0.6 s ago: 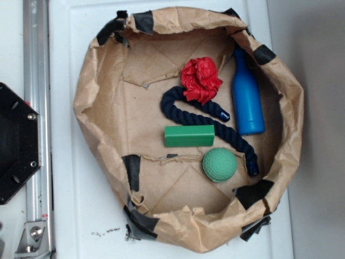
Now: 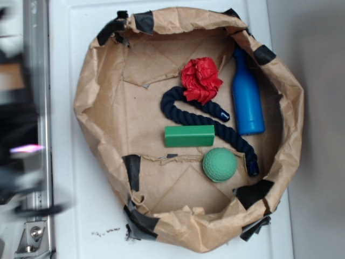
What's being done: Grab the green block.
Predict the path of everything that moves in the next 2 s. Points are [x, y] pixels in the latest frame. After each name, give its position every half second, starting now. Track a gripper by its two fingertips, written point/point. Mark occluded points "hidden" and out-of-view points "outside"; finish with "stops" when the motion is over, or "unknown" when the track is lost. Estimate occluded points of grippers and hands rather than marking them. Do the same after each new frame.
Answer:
green block: [190, 136] [190, 136] [190, 136] [194, 132] [200, 124]
red crumpled paper: [201, 79] [201, 79] hidden hidden [223, 79]
dark blue rope: [207, 122] [207, 122] [207, 122] [209, 119] [212, 114]
robot gripper: outside [141, 157]/[146, 114] [174, 152]/[180, 110] [190, 145]/[196, 110] [195, 136]/[199, 112]

